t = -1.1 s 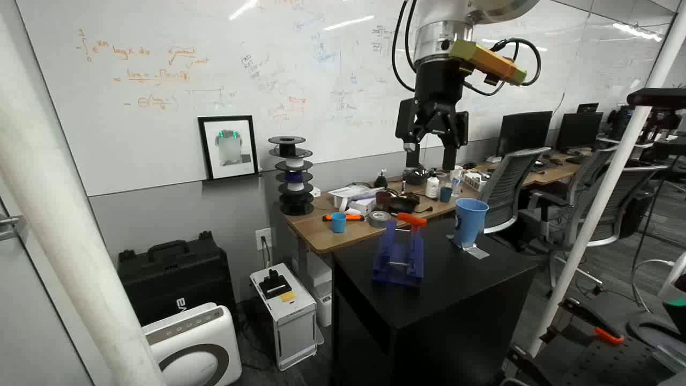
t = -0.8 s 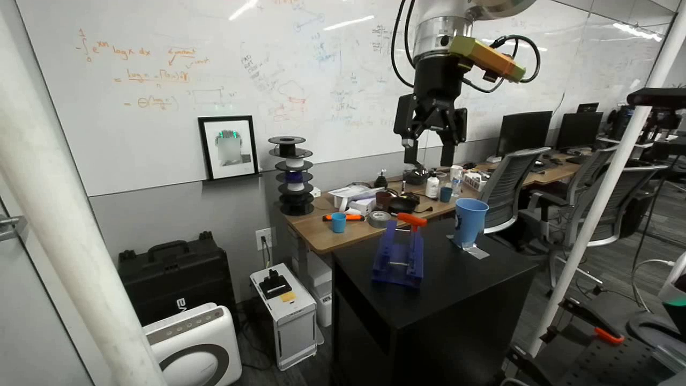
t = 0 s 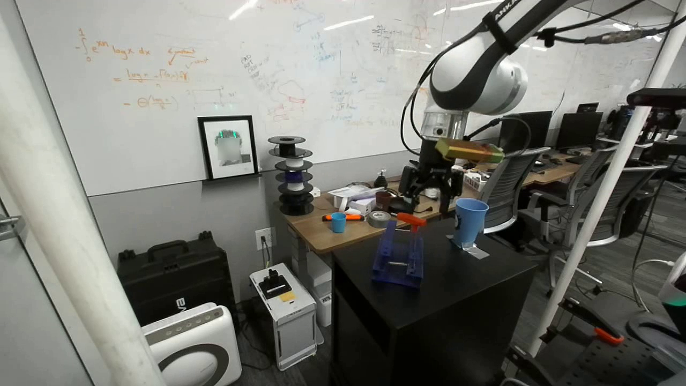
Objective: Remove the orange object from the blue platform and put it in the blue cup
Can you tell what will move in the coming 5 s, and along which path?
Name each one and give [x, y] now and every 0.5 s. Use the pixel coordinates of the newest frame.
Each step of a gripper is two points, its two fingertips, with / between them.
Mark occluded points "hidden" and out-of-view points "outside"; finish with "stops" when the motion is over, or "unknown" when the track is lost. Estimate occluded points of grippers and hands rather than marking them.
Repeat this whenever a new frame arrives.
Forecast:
orange T-handle hex key: [412, 224] [412, 224] [419, 225] [419, 221] [425, 195] [452, 157] [475, 155] [471, 169] [479, 158] [487, 147] [487, 150]
gripper: [442, 213]/[411, 214] [434, 240]/[410, 242] [423, 241]/[416, 243] [420, 239]/[416, 240] [421, 213]/[417, 214] [450, 168]/[446, 169] [477, 168]/[473, 168] [467, 184]/[463, 184] [465, 169]/[461, 169] [483, 161]/[479, 161] [485, 163]/[481, 163]

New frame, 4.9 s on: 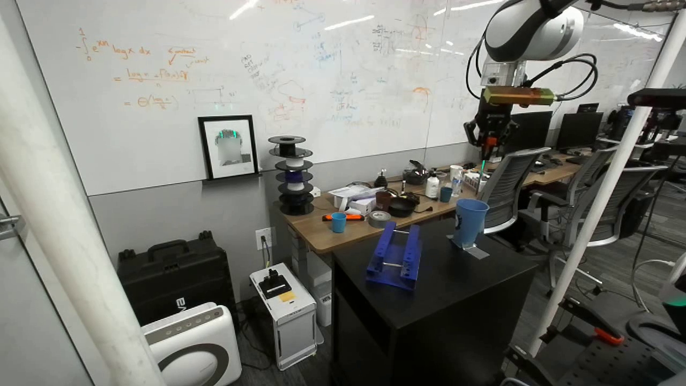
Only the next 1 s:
orange T-handle hex key: [489, 147] [473, 173] [464, 203]
gripper: [487, 161]/[482, 161] [471, 185]/[467, 185] [474, 198]/[462, 197]

